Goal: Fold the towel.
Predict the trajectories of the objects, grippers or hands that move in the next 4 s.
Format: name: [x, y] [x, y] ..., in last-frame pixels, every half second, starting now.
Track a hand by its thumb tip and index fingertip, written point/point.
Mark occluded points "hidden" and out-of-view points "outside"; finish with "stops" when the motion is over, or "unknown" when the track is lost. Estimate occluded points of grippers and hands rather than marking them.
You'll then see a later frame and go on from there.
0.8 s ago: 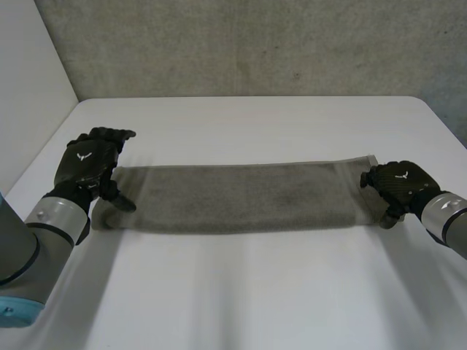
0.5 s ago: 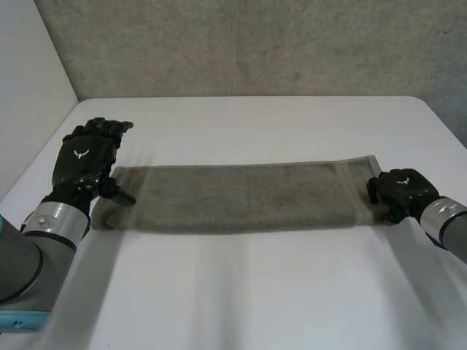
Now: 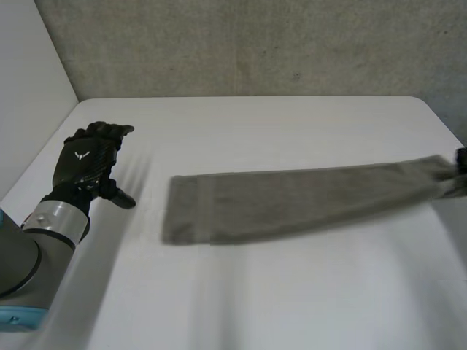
gray towel: [298, 201] [274, 205] [265, 208] [270, 208] [285, 216] [271, 219] [259, 220] stops
left robot hand: [132, 204]/[131, 128] [144, 203]/[148, 126] [174, 209]/[189, 133] [192, 237]/[221, 165] [186, 229]/[215, 155] [186, 211]/[210, 134] [204, 220]/[227, 146] [217, 221]/[234, 145] [198, 176]/[206, 89]
right robot hand: outside [212, 222]/[191, 202] [278, 216]/[242, 173] [349, 236]/[323, 204] [351, 216]/[333, 186] [303, 225]/[270, 180] [279, 240]/[241, 183] [301, 204]/[276, 138] [309, 144]/[292, 63]

